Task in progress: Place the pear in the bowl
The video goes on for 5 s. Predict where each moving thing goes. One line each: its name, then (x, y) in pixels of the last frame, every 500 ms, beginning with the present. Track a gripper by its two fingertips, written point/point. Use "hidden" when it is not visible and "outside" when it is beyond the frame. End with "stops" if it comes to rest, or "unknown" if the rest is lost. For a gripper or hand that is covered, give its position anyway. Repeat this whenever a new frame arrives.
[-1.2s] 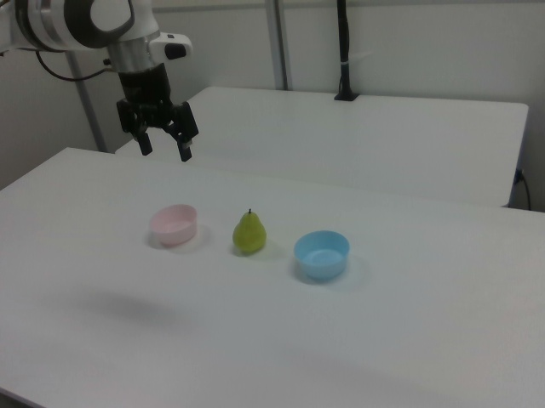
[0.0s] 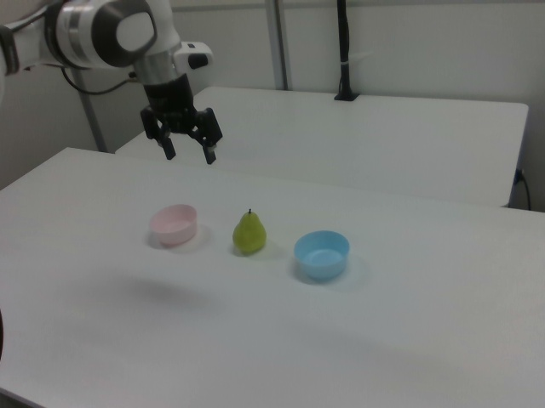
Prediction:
green pear: (250, 234) (250, 234) (250, 234) (250, 234) (248, 225) (246, 212) (234, 195) (200, 176) (172, 182) (161, 193) (169, 209)
gripper: (211, 161)/(174, 157) (239, 182)/(204, 178) (253, 212)/(221, 207) (262, 229)/(230, 224) (266, 238)/(238, 234) (265, 234)/(241, 231) (256, 200)/(231, 198) (208, 180)/(185, 177) (173, 182)/(151, 178) (178, 207)/(157, 203) (187, 223)/(166, 220)

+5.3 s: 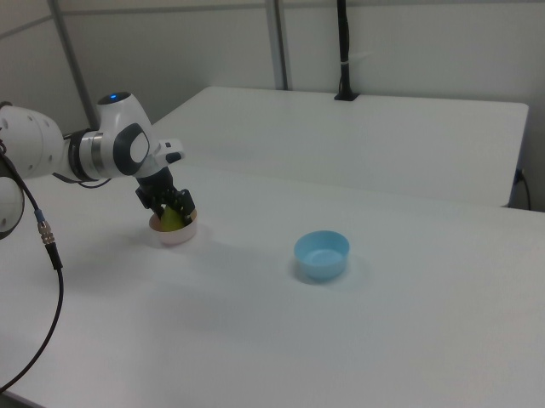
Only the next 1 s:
gripper: (188, 224)/(167, 220) (194, 213)/(167, 208) (197, 183)/(168, 179)

